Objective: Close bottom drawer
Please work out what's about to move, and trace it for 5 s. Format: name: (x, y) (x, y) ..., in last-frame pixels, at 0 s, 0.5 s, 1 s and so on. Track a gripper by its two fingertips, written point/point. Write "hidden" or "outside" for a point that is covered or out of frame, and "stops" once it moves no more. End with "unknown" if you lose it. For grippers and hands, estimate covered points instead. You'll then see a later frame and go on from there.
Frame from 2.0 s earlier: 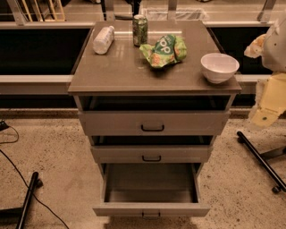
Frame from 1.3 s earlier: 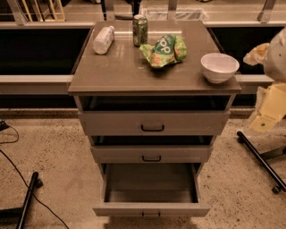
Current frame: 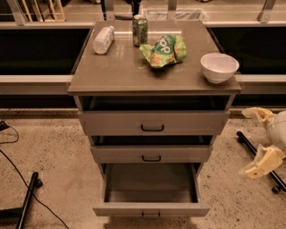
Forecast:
white gripper with yellow fingers: (243, 112)/(240, 173) (235, 127)/(231, 183) (226, 154)/(220, 206) (216, 177)/(211, 224) (209, 176)/(208, 223) (183, 191)/(183, 227) (176, 192)/(176, 227) (178, 197)/(176, 227) (179, 206)/(176, 223) (178, 209)/(176, 220) (176, 211)/(175, 218)

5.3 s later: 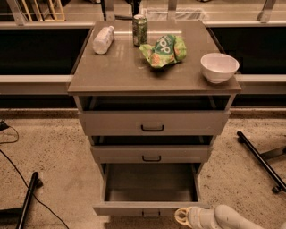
grey drawer with black handle: (151, 188) (151, 187) (151, 187) (151, 185) (151, 182) (151, 178) (151, 176) stops
white gripper with yellow fingers: (175, 213)/(175, 216) (177, 212)/(177, 215) (178, 211)/(177, 214) (180, 209)/(178, 216) (184, 203)/(177, 224) (187, 197)/(178, 227) (181, 197)/(174, 227) (171, 199)/(168, 213) (167, 201)/(167, 204) (164, 200)/(164, 203) (163, 200)/(162, 203)

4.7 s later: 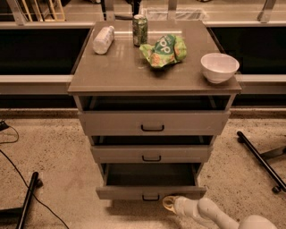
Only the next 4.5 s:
grey drawer with black handle: (151, 175) (151, 175) (151, 170) (151, 165) (151, 165) (151, 165) (151, 165) (151, 164) stops
white gripper with yellow fingers: (163, 200)/(163, 203) (162, 199)/(162, 206) (166, 192)/(162, 214) (168, 186)/(162, 217) (165, 190)/(162, 205) (164, 190)/(163, 193) (165, 186)/(164, 188) (164, 184)/(162, 193) (167, 178)/(162, 201) (168, 174)/(161, 207)

